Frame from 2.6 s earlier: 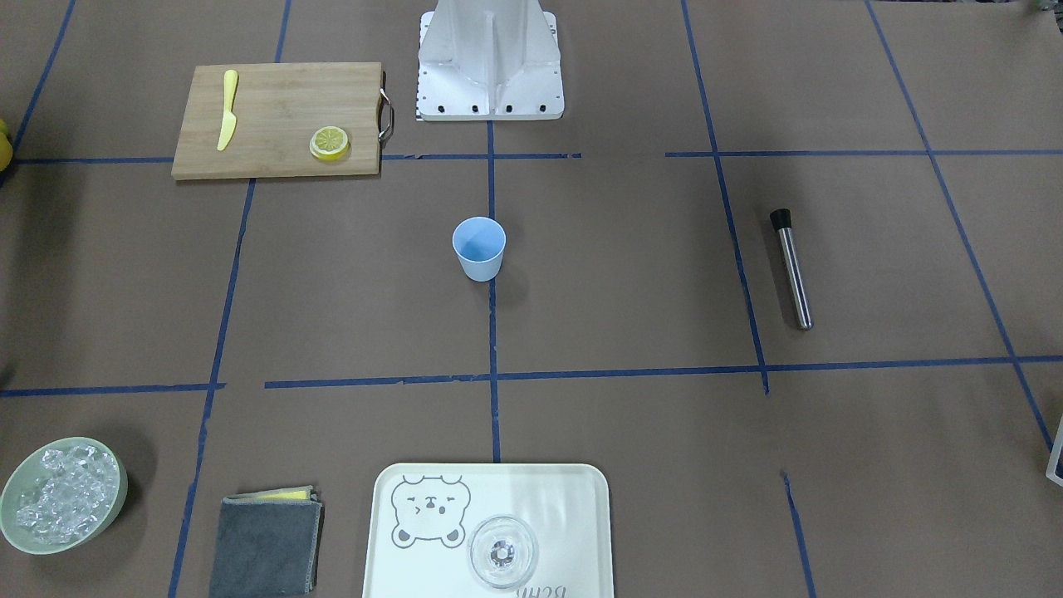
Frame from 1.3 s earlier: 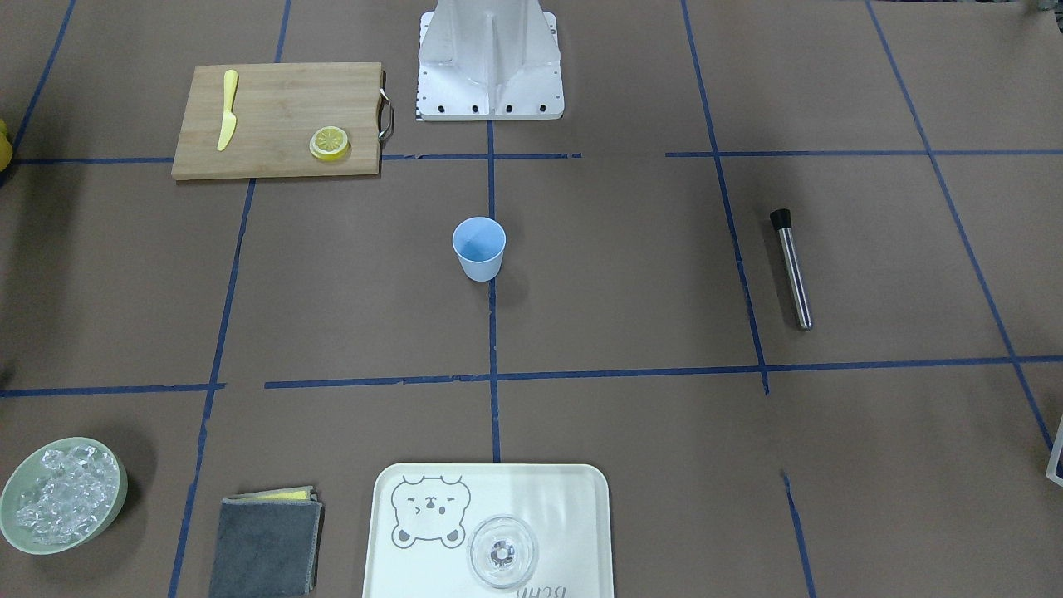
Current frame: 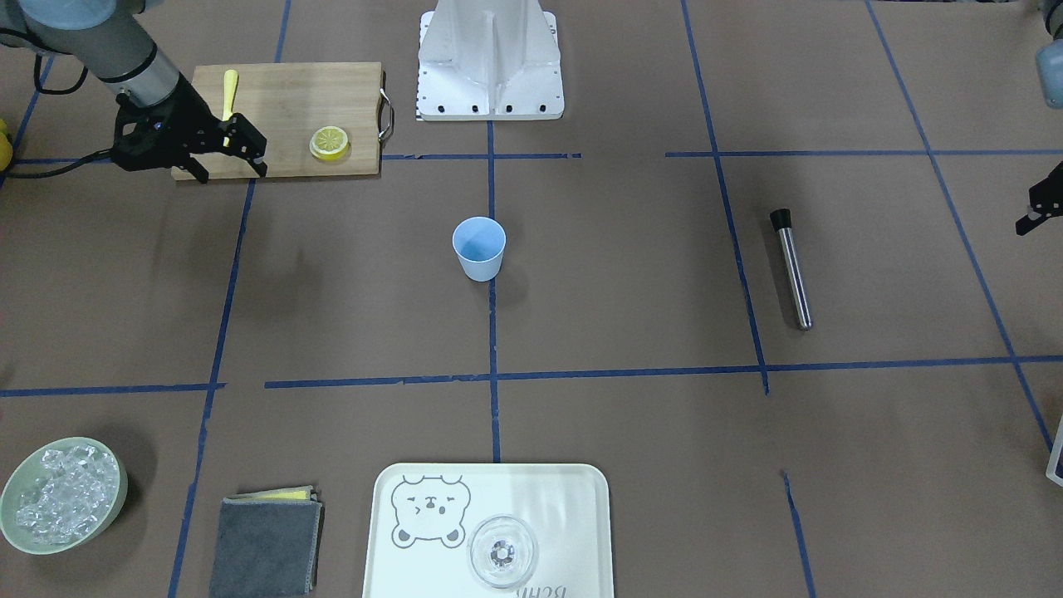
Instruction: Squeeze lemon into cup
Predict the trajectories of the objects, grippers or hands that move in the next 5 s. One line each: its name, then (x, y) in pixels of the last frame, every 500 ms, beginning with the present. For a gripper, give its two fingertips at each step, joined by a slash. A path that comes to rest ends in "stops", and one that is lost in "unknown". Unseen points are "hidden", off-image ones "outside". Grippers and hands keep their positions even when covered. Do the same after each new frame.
lemon slice: (329, 141) (329, 141) (329, 141) (329, 141) (328, 141) (328, 140) (326, 138) (326, 134) (337, 129) (349, 123) (377, 134)
robot's right gripper: (255, 177)/(200, 184) (309, 156)/(256, 160) (349, 142)/(296, 142) (354, 138)/(300, 136) (352, 142)/(299, 139) (348, 145)/(301, 142) (343, 147)/(305, 145) (340, 145)/(307, 143) (334, 142)/(311, 141) (336, 132)/(313, 131) (394, 145)/(370, 144)

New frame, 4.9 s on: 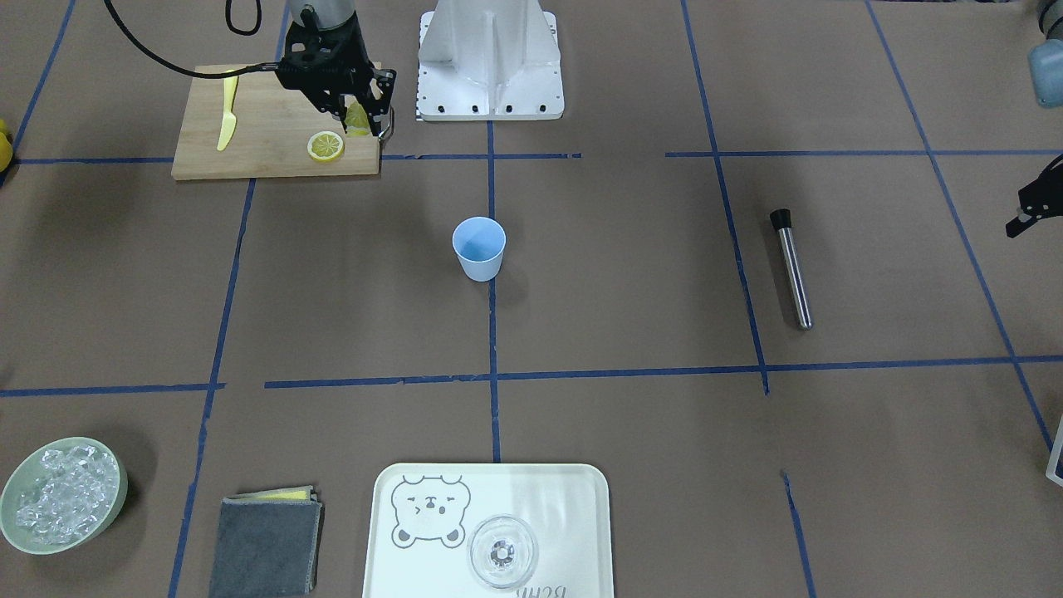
lemon slice: (357, 120) (428, 172) (463, 203) (473, 215) (475, 220) (475, 221) (476, 232) (478, 251) stops
robot's left gripper: outside/(1010, 235) outside/(1011, 236) outside/(1010, 236) outside/(1010, 236) outside/(1010, 236) outside/(1010, 235) outside/(1010, 235) outside/(1009, 237) (985, 277)/(927, 266) (892, 293)/(833, 287) (836, 291)/(782, 285)
robot's right gripper: (372, 135)/(349, 134) (447, 187)/(421, 185) (488, 222)/(460, 220) (495, 230)/(465, 228) (495, 234)/(463, 232) (497, 234)/(460, 232) (499, 234)/(458, 231) (500, 231)/(452, 227) (445, 211)/(385, 208) (309, 214)/(242, 215) (211, 225)/(138, 229)

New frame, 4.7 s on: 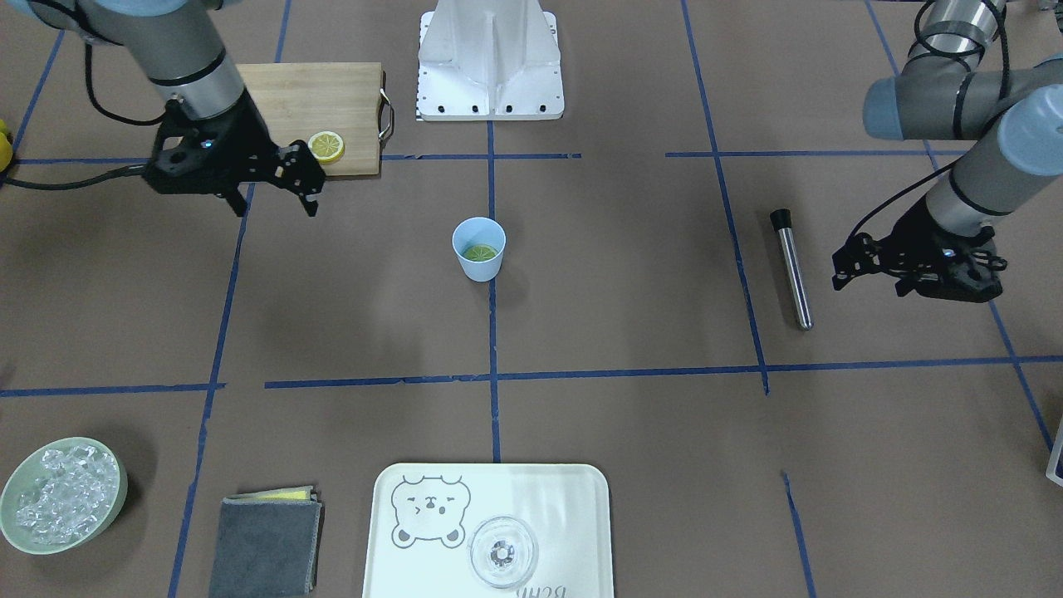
steel muddler with black tip: (792, 269) (792, 269) (788, 263) (783, 256) (739, 234) (665, 202) (591, 171) (533, 164) (505, 186) (496, 197) (486, 208)
robot's left gripper: (856, 291)/(800, 284) (832, 294)/(781, 288) (822, 299)/(785, 295) (803, 296)/(786, 294) (769, 263)/(750, 258) (689, 224)/(667, 216) (603, 179)/(580, 169) (545, 164)/(522, 155) (521, 192)/(498, 183) (506, 197)/(483, 189) (490, 212)/(469, 205)
robot's right gripper: (248, 223)/(177, 225) (206, 225)/(133, 229) (207, 224)/(134, 228) (207, 222)/(135, 226) (193, 222)/(120, 226) (156, 227)/(81, 227) (134, 231)/(59, 229) (124, 232)/(49, 229) (121, 232)/(46, 229) (119, 233)/(44, 229) (86, 226)/(12, 227)

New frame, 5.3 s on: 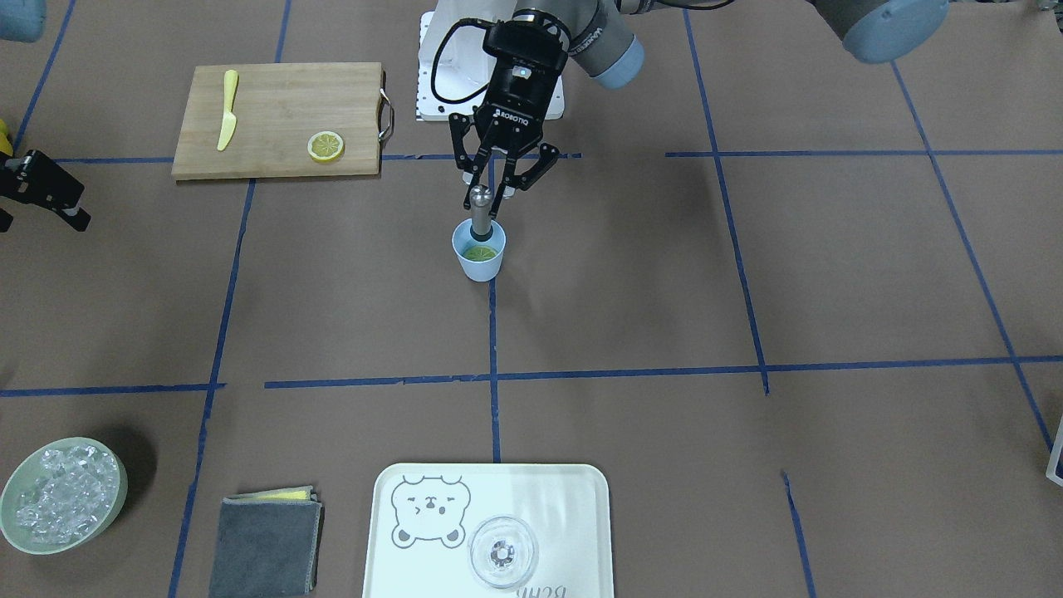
steel muddler with black tip: (480, 214) (477, 227) (474, 240) (468, 229) (480, 217) (506, 212) (594, 241) (692, 276) (791, 311) (829, 301) (851, 293)
robot's left gripper: (487, 220)/(466, 213) (480, 241)/(460, 235) (476, 248)/(457, 242) (470, 237)/(450, 230) (461, 192)/(440, 184) (533, 221)/(507, 213) (658, 326)/(635, 318) (769, 348)/(748, 342) (826, 327)/(806, 326) (876, 319)/(857, 321) (866, 327)/(848, 328)

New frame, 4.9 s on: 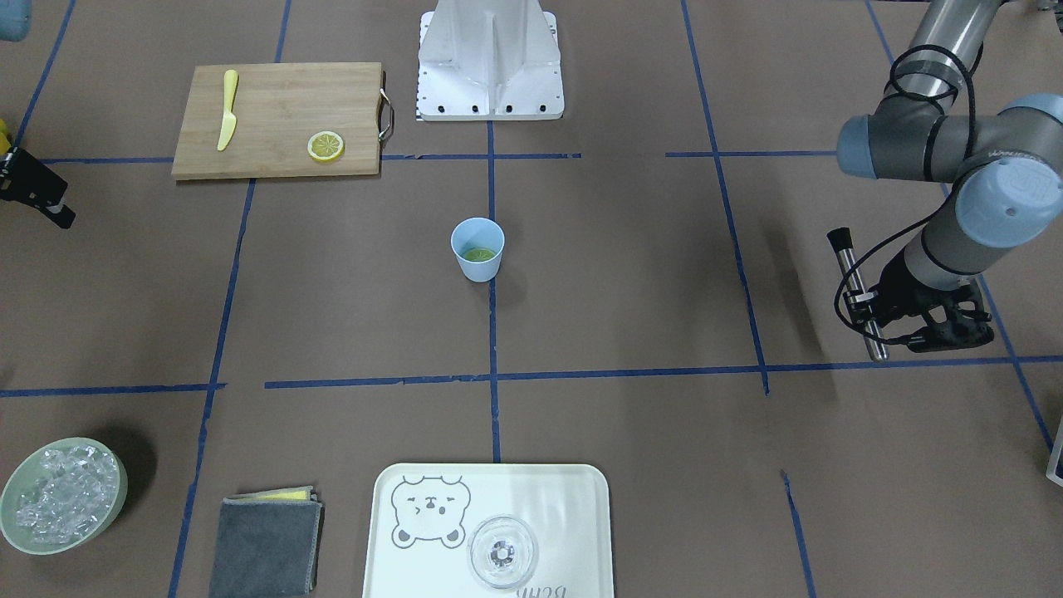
steel muddler with black tip: (857, 294) (837, 290) (817, 286) (807, 283) stops
robot's left gripper: (873, 325)/(855, 326) (828, 321)/(811, 320) (816, 314)/(799, 314) (818, 312)/(801, 313) (821, 309)/(805, 310) (821, 310)/(804, 311) (831, 308)/(793, 309) (863, 301)/(802, 298) (1023, 277)/(953, 269) outside outside/(1061, 209)
robot's right gripper: (65, 223)/outside (66, 221)/outside (66, 222)/outside (66, 221)/outside (66, 220)/outside (66, 220)/outside (67, 220)/outside (50, 225)/outside outside outside outside

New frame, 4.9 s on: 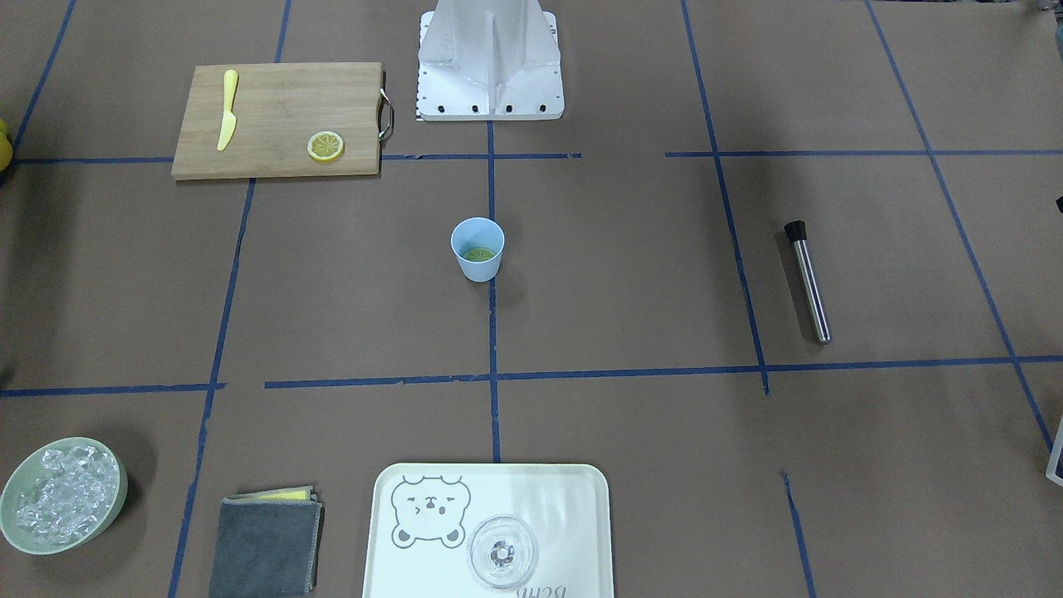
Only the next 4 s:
robot's left gripper: outside/(1061, 211) outside/(1061, 202) outside/(1061, 195) outside outside outside outside outside outside

